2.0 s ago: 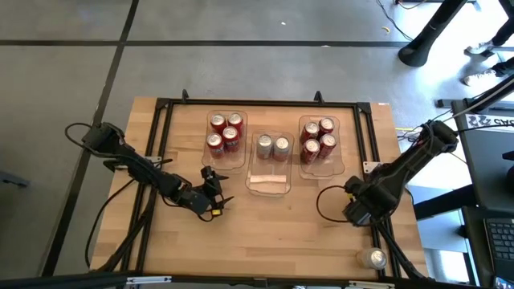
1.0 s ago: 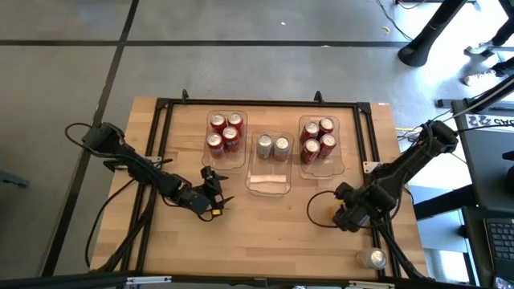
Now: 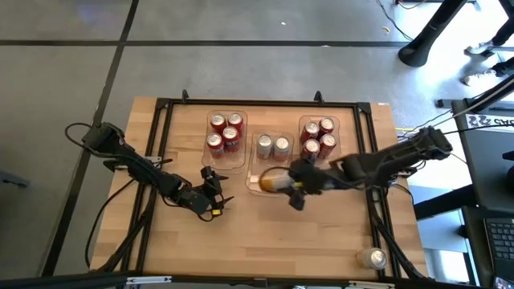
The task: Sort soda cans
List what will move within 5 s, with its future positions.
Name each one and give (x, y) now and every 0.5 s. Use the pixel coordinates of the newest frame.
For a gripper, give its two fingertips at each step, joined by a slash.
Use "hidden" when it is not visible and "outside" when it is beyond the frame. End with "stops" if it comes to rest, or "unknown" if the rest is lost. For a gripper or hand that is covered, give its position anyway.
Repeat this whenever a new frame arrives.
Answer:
silver and orange soda can: (275, 184) (264, 170) (260, 166) (256, 163) stops
robot's right gripper: (279, 189)/(285, 173) (268, 170)/(273, 154) (264, 170)/(269, 156) (259, 168)/(265, 155) (256, 168)/(263, 151) (262, 170)/(269, 154) (288, 203)/(292, 184) (301, 237)/(301, 216) (302, 243)/(304, 218) (333, 264)/(329, 240) (326, 282)/(327, 256)

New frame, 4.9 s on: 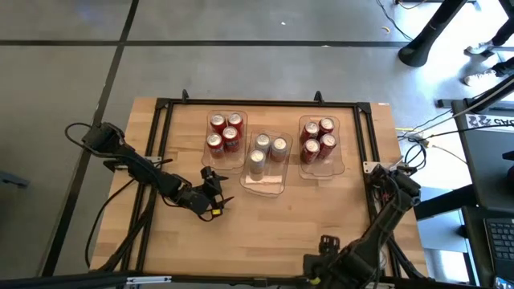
robot's right gripper: (319, 287)/(320, 261) (369, 281)/(370, 256) (376, 276)/(379, 252) (368, 271)/(373, 248) (376, 270)/(379, 247) (374, 273)/(376, 251) (365, 268)/(368, 251) (351, 261)/(354, 244) (320, 236)/(323, 219) (291, 202)/(295, 185) (281, 166)/(285, 151)

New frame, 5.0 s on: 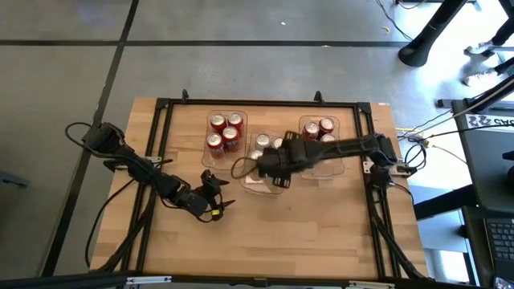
silver and orange soda can: (256, 162) (256, 162) (257, 163) (257, 163) (257, 163) (257, 163) (258, 162) (258, 156) (259, 146) stops
silver and orange soda can: hidden hidden hidden hidden hidden (276, 161) (276, 160) (276, 153) (277, 144) stops
clear plastic tray: (267, 163) (267, 163) (268, 163) (268, 163) (268, 163) (268, 162) (268, 161) (268, 155) (269, 145) stops
silver and orange soda can: (262, 145) (262, 145) (263, 146) (263, 146) (263, 146) (263, 145) (263, 144) (263, 138) (263, 129) stops
silver and orange soda can: (279, 149) (280, 148) (281, 147) (281, 147) (281, 147) (281, 146) (281, 145) (281, 139) (281, 130) (280, 125) (280, 125)
robot's left gripper: (230, 184)/(235, 201) (230, 184)/(235, 201) (230, 184)/(235, 201) (230, 184)/(235, 201) (230, 184)/(235, 201) (230, 190)/(233, 208) (231, 194)/(233, 212) (231, 194)/(233, 212) (231, 194)/(233, 212) (229, 189)/(233, 207) (231, 190)/(234, 208)
robot's right gripper: (281, 166)/(285, 151) (280, 166)/(283, 151) (278, 169)/(282, 154) (278, 171)/(283, 153) (278, 169)/(283, 150) (274, 205)/(277, 183) (267, 225)/(269, 204) (267, 206)/(270, 187) (268, 194)/(272, 175) (270, 188)/(275, 170) (273, 196)/(278, 177)

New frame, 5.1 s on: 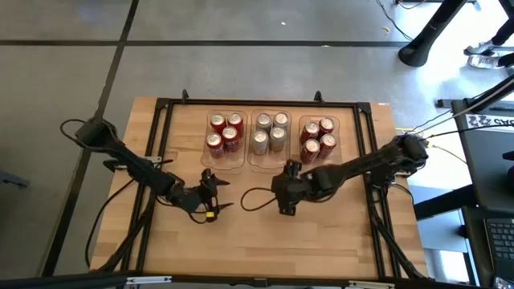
robot's left gripper: (230, 186)/(233, 205) (223, 170)/(223, 183) (218, 170)/(218, 173) (215, 171)/(215, 171) (206, 165)/(206, 166) (204, 166)/(204, 166) (205, 161)/(205, 161) stops
robot's right gripper: (275, 197)/(279, 177) (289, 176)/(292, 156) (304, 169)/(307, 154) (305, 166)/(305, 165) (318, 168)/(318, 166) (326, 169)/(326, 166) (323, 170)/(323, 168) stops

